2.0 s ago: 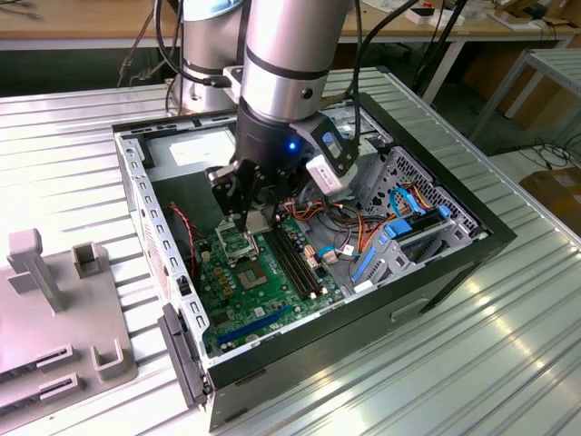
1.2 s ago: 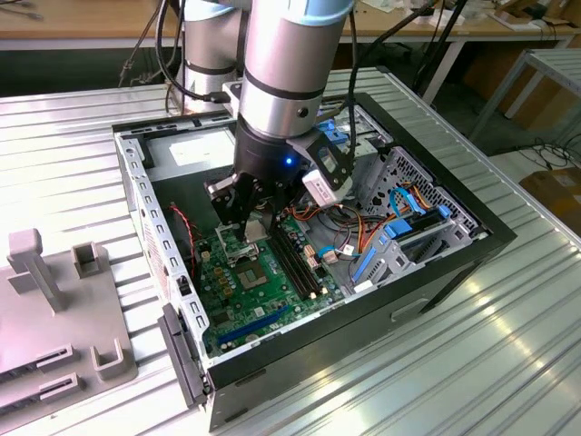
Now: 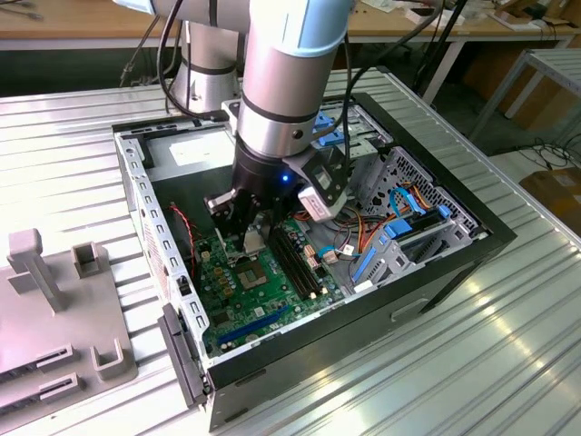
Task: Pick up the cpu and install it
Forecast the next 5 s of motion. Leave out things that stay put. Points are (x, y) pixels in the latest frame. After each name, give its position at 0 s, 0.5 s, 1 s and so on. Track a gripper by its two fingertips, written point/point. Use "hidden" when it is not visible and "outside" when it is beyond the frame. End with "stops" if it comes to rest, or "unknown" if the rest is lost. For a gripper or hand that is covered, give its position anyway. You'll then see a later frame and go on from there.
silver square CPU: (252, 242) (253, 243) (253, 245) (253, 251) (253, 257) (253, 262) (254, 268) stops
gripper: (263, 238)/(240, 246) (264, 240)/(240, 247) (264, 241)/(240, 249) (264, 247)/(240, 255) (263, 252)/(239, 260) (263, 259)/(241, 267) (265, 265)/(242, 273) stops

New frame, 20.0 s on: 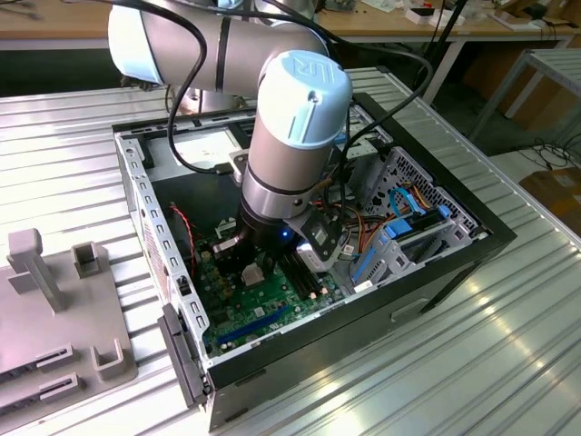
gripper: (266, 268)/(236, 279) (267, 268)/(236, 279) (267, 266)/(236, 277) (265, 264)/(238, 273) (260, 266)/(244, 272) (253, 269)/(251, 269) (252, 269)/(252, 269) (252, 269)/(252, 269) (252, 269)/(252, 269) (254, 268)/(254, 268) (257, 267)/(257, 267)

